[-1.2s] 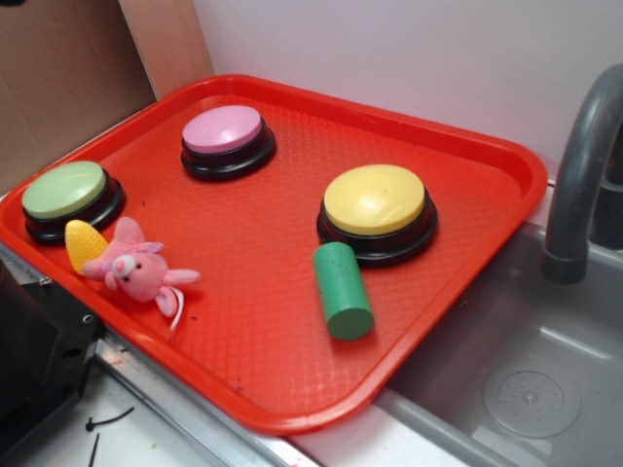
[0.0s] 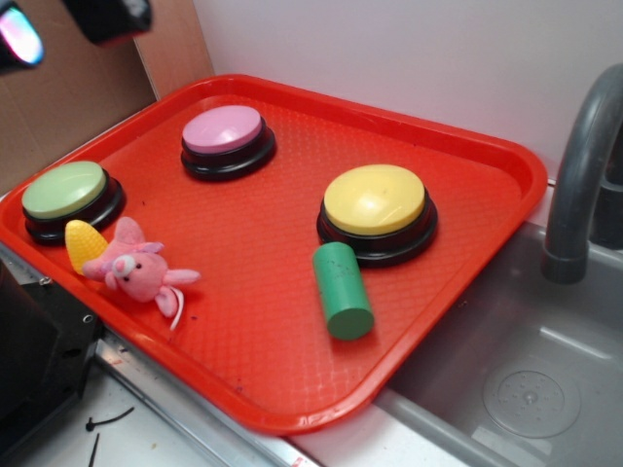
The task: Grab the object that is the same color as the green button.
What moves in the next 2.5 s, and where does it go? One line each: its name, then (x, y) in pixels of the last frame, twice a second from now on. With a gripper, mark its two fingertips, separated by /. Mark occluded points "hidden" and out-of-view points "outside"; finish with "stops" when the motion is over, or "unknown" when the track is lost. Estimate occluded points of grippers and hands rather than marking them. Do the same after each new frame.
green cylinder: (343, 291) (343, 291) (343, 291) (344, 292) (348, 295) (322, 257)
robot's right gripper: (50, 70)/(135, 43) (205, 153)/(299, 115) (300, 244)/(394, 210) (322, 301)/(414, 276) (333, 319)/(411, 298) (309, 295)/(377, 294)

